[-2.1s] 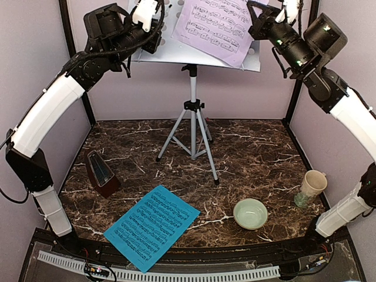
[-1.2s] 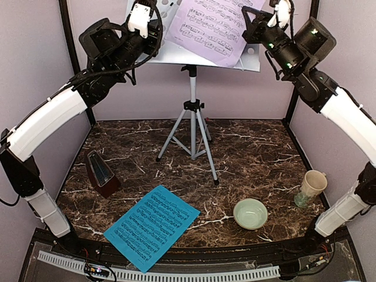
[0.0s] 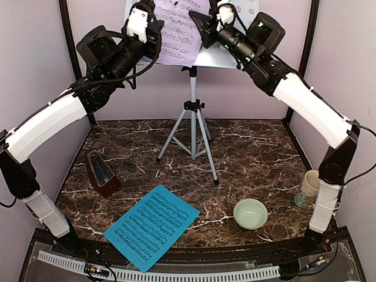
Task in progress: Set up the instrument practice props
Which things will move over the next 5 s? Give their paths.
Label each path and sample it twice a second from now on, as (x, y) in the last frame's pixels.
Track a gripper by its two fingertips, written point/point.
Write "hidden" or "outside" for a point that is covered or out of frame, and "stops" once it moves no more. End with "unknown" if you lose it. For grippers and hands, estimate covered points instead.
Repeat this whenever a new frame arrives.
lilac sheet music: (171, 27) (170, 27) (173, 29) (176, 33) (175, 34) (169, 31) (164, 29) (161, 29) (159, 29) (157, 29) (155, 29)
robot's right gripper: (191, 13)/(195, 10) (182, 15)/(194, 7) (189, 26)/(204, 18) (197, 24)/(212, 17) (204, 18)/(208, 16) (199, 8)/(200, 7) (191, 16)/(191, 15) (189, 14)/(190, 13) (185, 16)/(193, 9) (182, 16)/(199, 3) (178, 19)/(198, 3)

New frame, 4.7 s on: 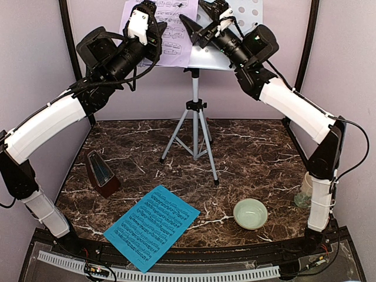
blue sheet music: (152, 227) (152, 227) (152, 227) (152, 227) (152, 227) (152, 227) (152, 227) (152, 227) (152, 227) (155, 222) (163, 212)
robot's left gripper: (165, 25)/(166, 25) (165, 25)/(166, 25) (161, 23)/(170, 27) (145, 14)/(169, 24) (124, 31)/(147, 40) (138, 120)/(156, 132) (141, 177)/(154, 182) (141, 185)/(153, 189) (144, 183)/(156, 187) (145, 183)/(156, 186) (140, 171)/(153, 174)
robot's right gripper: (181, 17)/(199, 3) (177, 19)/(202, 0) (178, 19)/(204, 1) (180, 18)/(206, 0) (183, 14)/outside (187, 78)/(204, 62) (176, 157)/(187, 147) (162, 184)/(170, 178) (165, 189)/(170, 186) (162, 191)/(165, 190) (174, 173)/(174, 173)

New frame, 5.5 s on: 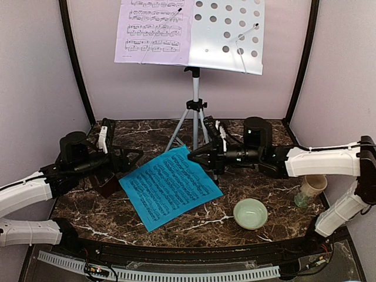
blue sheet music: (168, 187) (178, 162) (187, 141) (195, 128) (192, 116) (190, 115) (186, 115) (179, 129) (182, 162) (180, 177) (183, 182)
robot's left gripper: (130, 150)/(143, 153) (126, 144)/(138, 151) (123, 138)/(131, 150) (128, 153)/(137, 164) (146, 160)/(156, 179) (144, 147)/(155, 164) (149, 142)/(150, 143) (145, 141)/(145, 142) (159, 167)/(159, 168) (169, 186)/(169, 187) (166, 188)/(166, 189)
robot's right gripper: (189, 157)/(189, 157) (208, 136)/(208, 136) (222, 122)/(222, 121) (228, 96)/(228, 95) (226, 90)/(226, 89) (231, 87)/(231, 87) (233, 96)/(233, 96) (227, 107)/(238, 93) (206, 137)/(213, 112) (193, 160)/(196, 128) (187, 171)/(185, 145)

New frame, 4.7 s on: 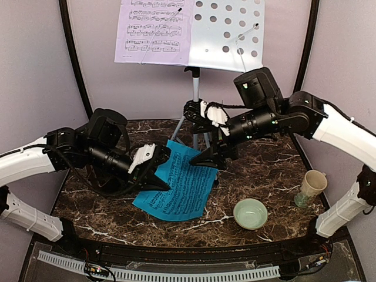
blue sheet music: (179, 183) (185, 181) (193, 145) (199, 111) (203, 100) (209, 91) (216, 58) (208, 23) (197, 19) (201, 24) (204, 24)
robot's left gripper: (168, 187)/(168, 188) (164, 187)/(164, 188) (135, 135)/(141, 158) (153, 132)/(162, 159) (145, 108)/(153, 133) (174, 106)/(175, 118) (189, 53)/(189, 54) outside outside (176, 1)/(176, 1) (177, 2)/(178, 3)
robot's right gripper: (191, 164)/(191, 133) (186, 169)/(185, 151) (194, 149)/(194, 149) (222, 91)/(222, 91) (241, 80)/(241, 80) (243, 73)/(243, 72) (250, 33)/(250, 33) (259, 3)/(267, 4) (258, 15)/(269, 22) (247, 27)/(252, 29) (230, 34)/(232, 35)

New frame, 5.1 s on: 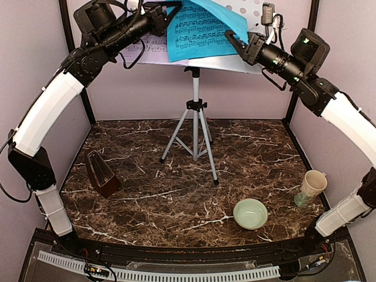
blue sheet music: (205, 25) (204, 26) (203, 25) (205, 29) (205, 28) (205, 28) (206, 28) (207, 28) (213, 30) stops
robot's left gripper: (179, 4)/(179, 5) (182, 13)/(182, 13) (180, 10)/(181, 10) (182, 13)/(182, 13) (182, 13)/(183, 13) (183, 13)/(183, 14) (183, 13)/(184, 13) (184, 14)/(185, 14) (187, 13)/(194, 15) (180, 15)/(199, 21) (165, 11)/(183, 16)
robot's right gripper: (227, 32)/(228, 32) outside (222, 0)/(236, 4) outside/(251, 4) (256, 13)/(267, 21) (248, 24)/(255, 32) (244, 24)/(246, 26) (244, 18)/(244, 18) (239, 17)/(239, 17) stops

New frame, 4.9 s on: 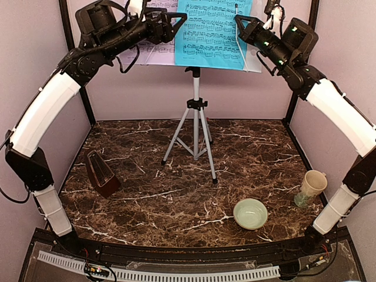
robot's left gripper: (167, 12)/(186, 17) (166, 22)/(176, 26) (173, 38)/(174, 38) (170, 35)/(171, 35) (176, 37)/(177, 37) (183, 37)/(184, 37) (191, 38)/(191, 39) (193, 34)/(194, 35) (188, 26)/(189, 27) (192, 33)/(194, 34) (192, 35)/(194, 36)
robot's right gripper: (237, 18)/(237, 18) (238, 18)/(238, 18) (238, 18)/(238, 18) (238, 18)/(238, 18) (238, 17)/(238, 17) (238, 17)/(238, 17) (238, 17)/(238, 17) (235, 18)/(237, 19) (236, 18)/(244, 21) (259, 20)/(266, 24) (251, 23)/(255, 26)

